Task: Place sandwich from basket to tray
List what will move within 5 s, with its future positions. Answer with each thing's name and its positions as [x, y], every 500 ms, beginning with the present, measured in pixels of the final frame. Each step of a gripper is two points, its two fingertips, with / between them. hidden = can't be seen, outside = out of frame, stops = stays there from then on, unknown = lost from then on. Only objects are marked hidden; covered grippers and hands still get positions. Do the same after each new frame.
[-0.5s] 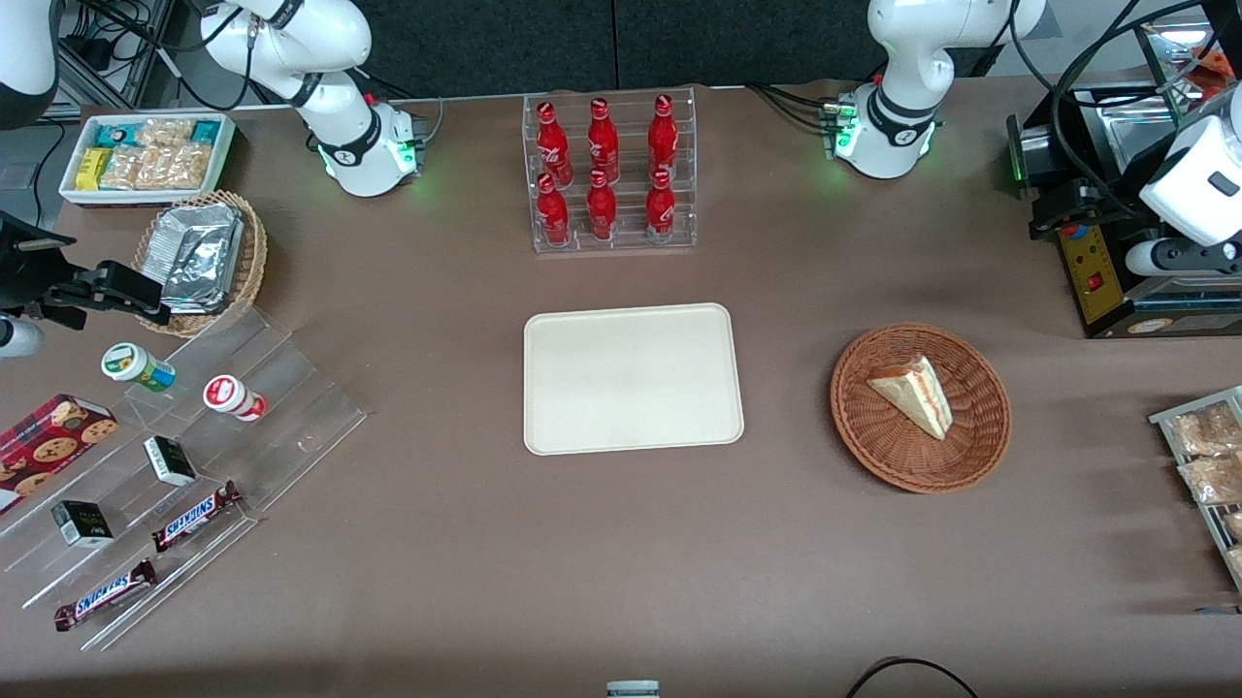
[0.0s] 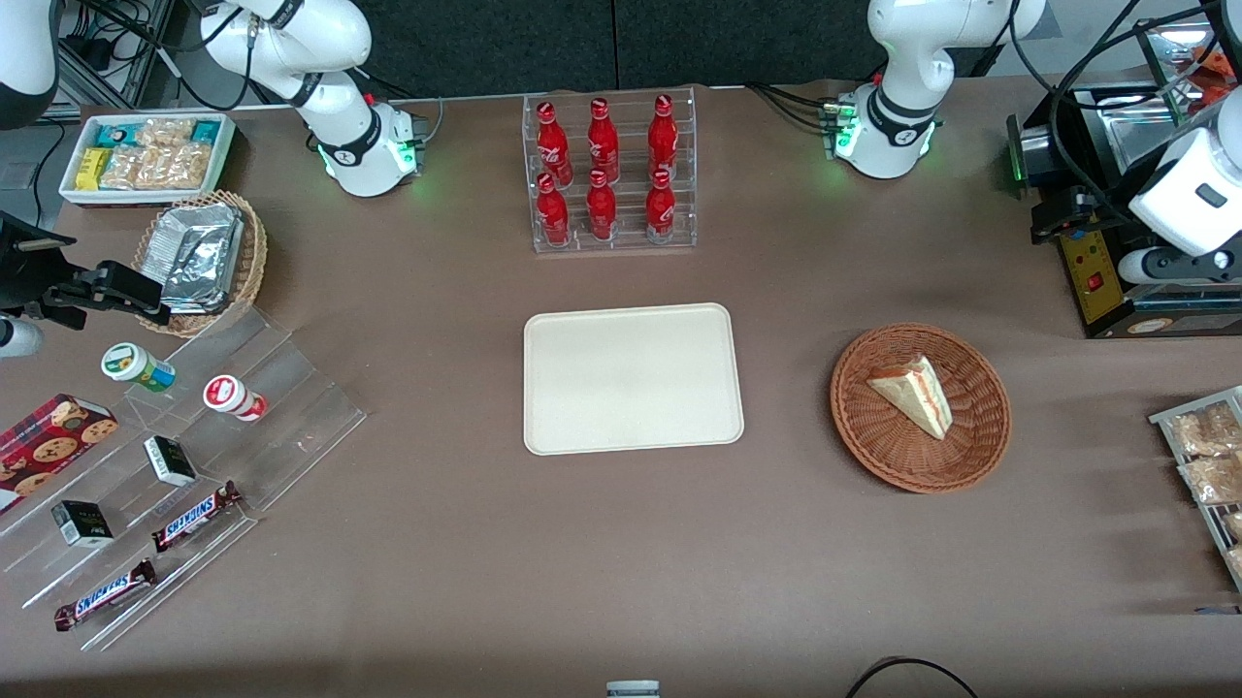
triangular sandwich: [916, 394] [916, 394] [916, 394] [916, 394] [916, 395] [916, 397] [916, 396] [916, 396] [920, 395] [933, 379] [883, 339]
gripper: [1037, 237]/[1118, 234] [985, 310]/[1053, 303] [923, 362]/[972, 336] [904, 370]/[947, 342] [891, 378]/[933, 351] [904, 385]/[944, 357] [901, 382]/[935, 359] [912, 376]/[920, 371] [917, 376]/[923, 372] [941, 356]/[949, 351] [883, 304]/[892, 300]

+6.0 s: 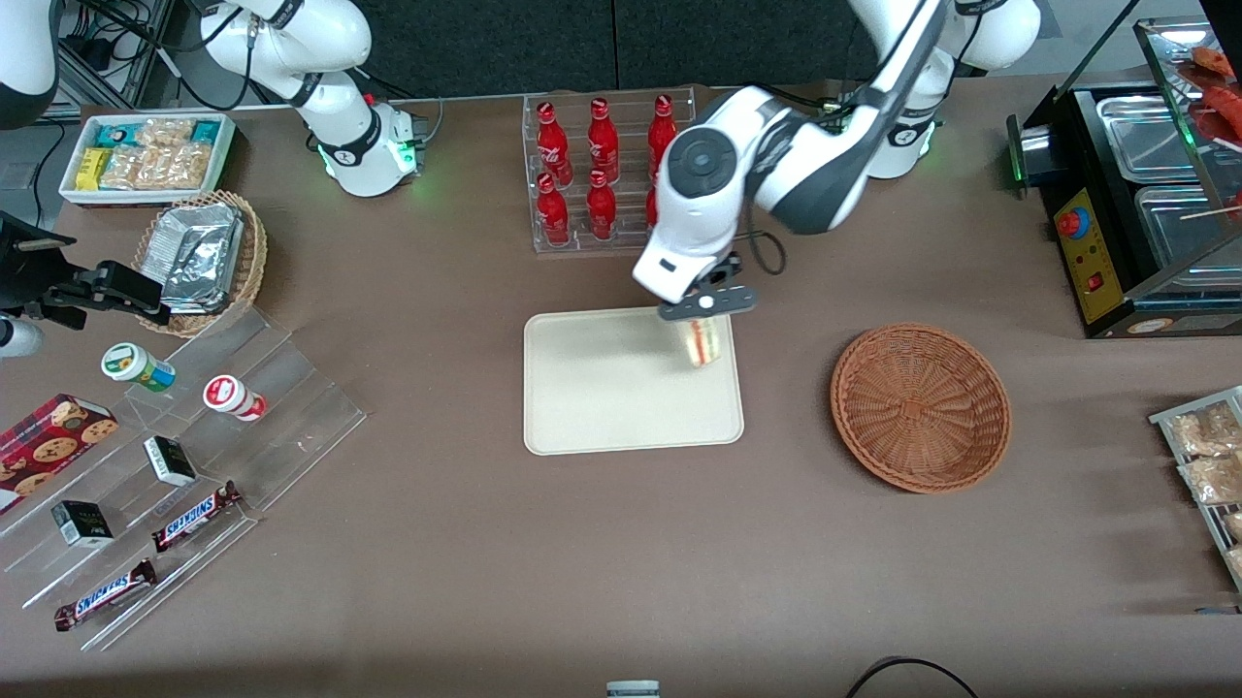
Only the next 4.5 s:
triangular sandwich: [697, 330] [651, 341] [645, 356] stops
gripper: [688, 293]/[696, 291] [643, 309]/[651, 307] [638, 328]/[645, 327] [635, 332]/[643, 332] [618, 334]/[653, 332] [647, 325]/[704, 313] [738, 303]/[802, 285] [846, 292]/[918, 277] [948, 255]/[1026, 251] [1025, 225]/[1106, 226]

